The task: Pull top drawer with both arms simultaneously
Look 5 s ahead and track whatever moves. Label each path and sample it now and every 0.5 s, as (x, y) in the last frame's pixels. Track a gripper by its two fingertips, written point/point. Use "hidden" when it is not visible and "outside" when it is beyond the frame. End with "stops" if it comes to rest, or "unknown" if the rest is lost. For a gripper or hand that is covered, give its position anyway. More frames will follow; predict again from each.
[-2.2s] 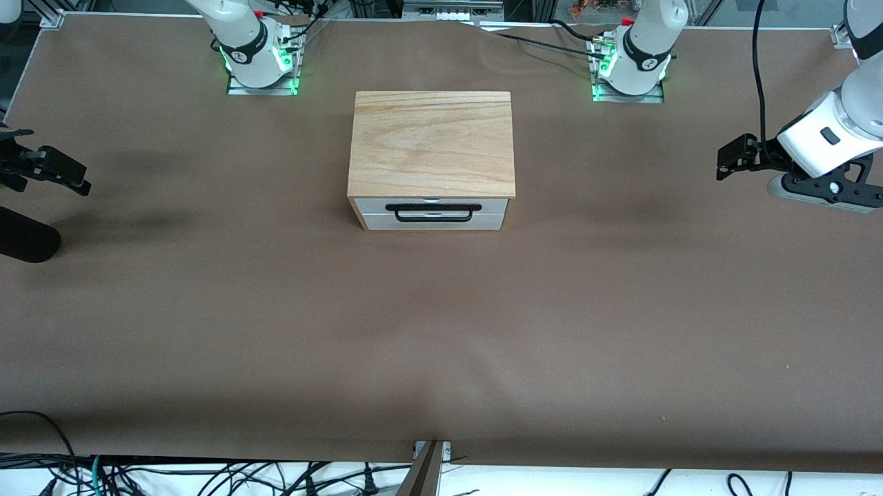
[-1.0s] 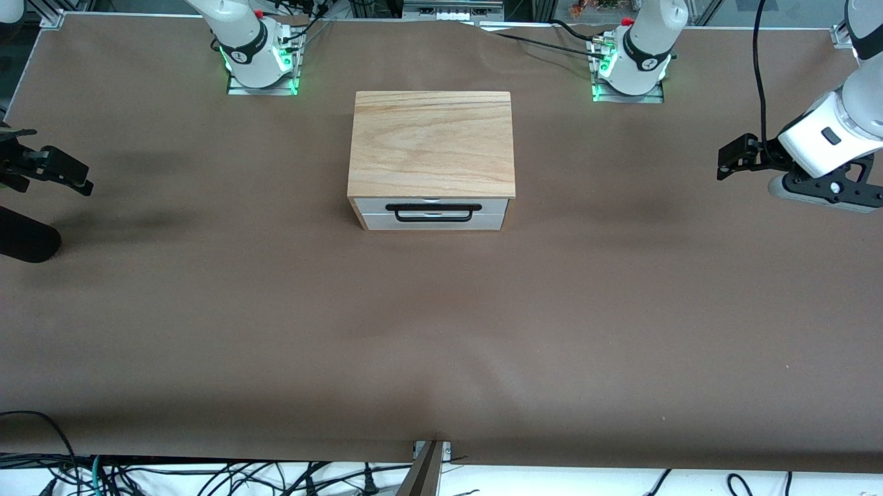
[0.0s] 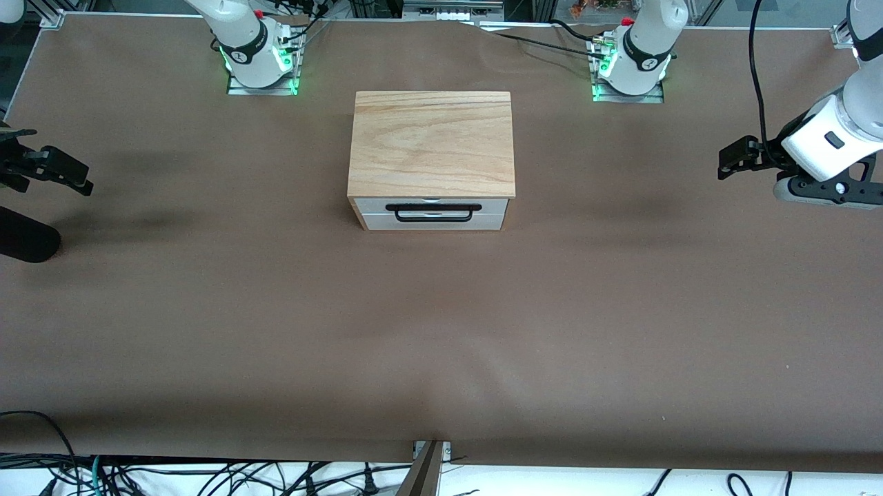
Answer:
robot's left gripper: (721, 173)/(775, 180) (721, 173)/(775, 179) (721, 173)/(774, 179) (709, 190)/(760, 196) (662, 236)/(706, 242) (609, 242)/(646, 248) (553, 234)/(581, 242) (523, 231)/(538, 242) (492, 220)/(497, 238) (479, 213)/(478, 232) (462, 209)/(460, 223)
robot's right gripper: (28, 187)/(87, 190) (28, 187)/(87, 190) (29, 187)/(87, 190) (64, 202)/(119, 201) (167, 220)/(204, 214) (239, 238)/(258, 226) (295, 245)/(298, 228) (332, 238)/(330, 218) (363, 228)/(358, 211) (391, 224)/(385, 206) (409, 223)/(404, 206)

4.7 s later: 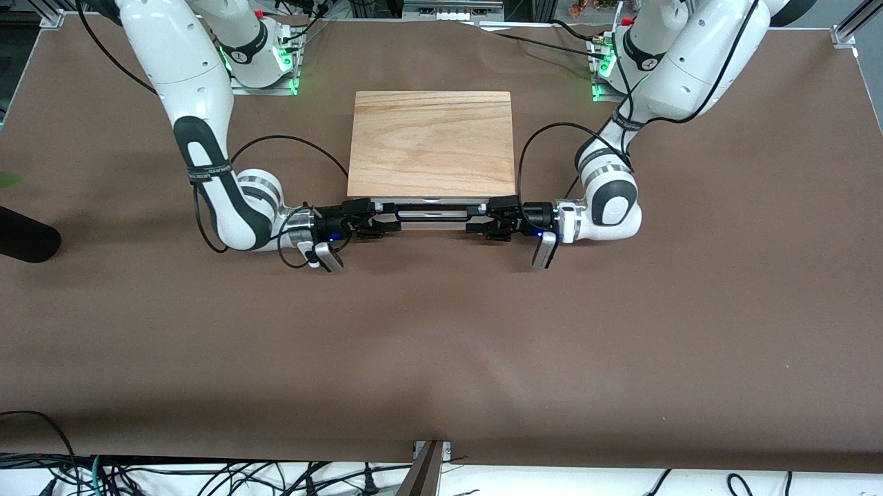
wooden drawer with white front and black handle: (432, 157) (432, 157) (432, 157) (432, 157) (432, 158) (432, 160) (432, 164) (432, 166) (432, 169) (432, 172) (432, 188)
robot's left gripper: (468, 211)/(466, 228) (461, 210)/(460, 222) (461, 211)/(460, 222) (460, 214)/(459, 218) (460, 214)/(459, 218) (461, 216)/(461, 220) (462, 224)/(462, 227) (462, 228)/(462, 230) (462, 229)/(462, 231) (460, 232)/(460, 234) (460, 239)/(460, 240)
robot's right gripper: (402, 224)/(397, 207) (410, 222)/(407, 208) (413, 218)/(411, 209) (414, 215)/(413, 211) (414, 215)/(413, 212) (415, 218)/(414, 215) (415, 227)/(415, 224) (415, 230)/(415, 227) (415, 230)/(415, 227) (413, 233)/(413, 229) (412, 240)/(412, 237)

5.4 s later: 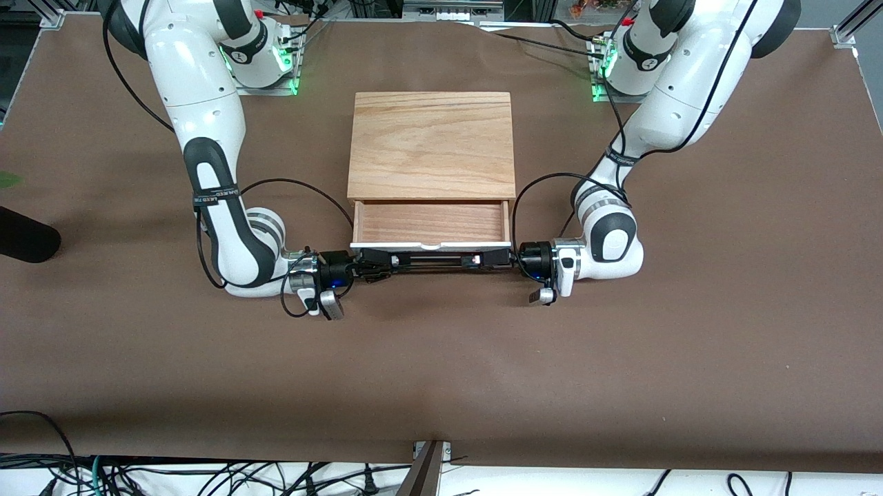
wooden drawer with white front and black handle: (432, 201) (431, 207) (430, 214) stops
robot's left gripper: (461, 261)/(461, 262) (460, 268)/(460, 268) (472, 288)/(472, 287) (483, 288)/(483, 283) (517, 287)/(526, 284) (558, 264)/(575, 268) (612, 213)/(644, 229) (678, 189)/(724, 209) (711, 167)/(760, 183) (707, 162)/(757, 172) (706, 164)/(757, 174)
robot's right gripper: (412, 264)/(412, 260) (411, 270)/(411, 267) (406, 277)/(406, 274) (375, 306)/(373, 298) (365, 312)/(363, 297) (333, 323)/(343, 304) (281, 329)/(302, 308) (219, 327)/(252, 307) (164, 305)/(209, 294) (76, 254)/(130, 252) (33, 190)/(90, 195)

